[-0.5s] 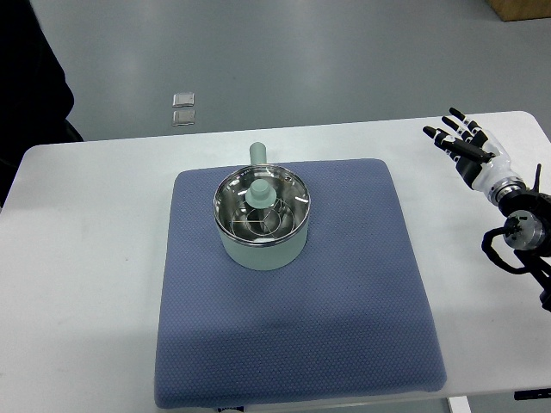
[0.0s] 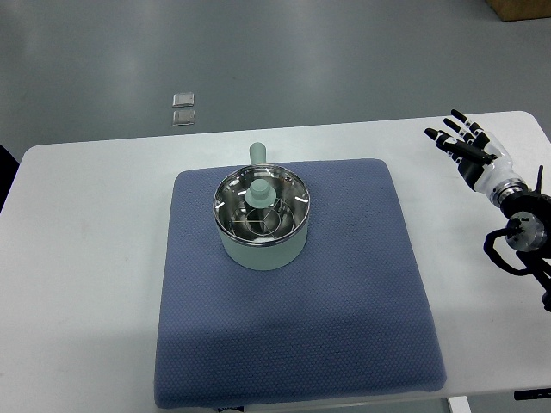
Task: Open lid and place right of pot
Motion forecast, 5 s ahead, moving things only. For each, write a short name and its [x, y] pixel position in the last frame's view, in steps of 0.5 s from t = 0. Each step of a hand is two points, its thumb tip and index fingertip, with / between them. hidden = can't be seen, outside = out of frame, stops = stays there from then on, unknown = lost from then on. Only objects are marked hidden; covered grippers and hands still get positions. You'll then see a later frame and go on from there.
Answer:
white and black robot hand: [427, 132]/[453, 111] [433, 121]/[460, 98] [440, 111]/[466, 85] [446, 91]/[473, 53] [426, 43]/[436, 6] [357, 81]/[326, 8] [299, 144]/[239, 87] [276, 179]/[208, 146] [273, 187]/[216, 166] [271, 191]/[229, 177] [267, 191]/[235, 185]

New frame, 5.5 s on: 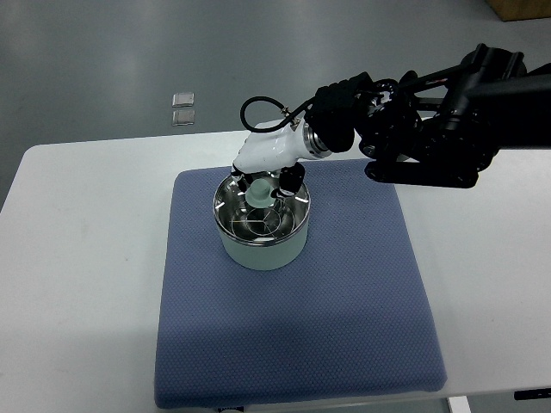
glass lid with green knob: [262, 204] [262, 204] [262, 204] [262, 204] [262, 203] [268, 198] [293, 177] [315, 165] [329, 187] [342, 209] [353, 227]
white and black robot hand: [272, 194]/[244, 189] [270, 192]/[247, 188] [270, 194]/[246, 191] [269, 194]/[246, 192] [269, 194]/[248, 192] [274, 189]/[254, 187] [301, 167]/[280, 164] [325, 154]/[301, 148] [338, 177]/[306, 160] [351, 199]/[311, 173] [360, 203]/[316, 161]

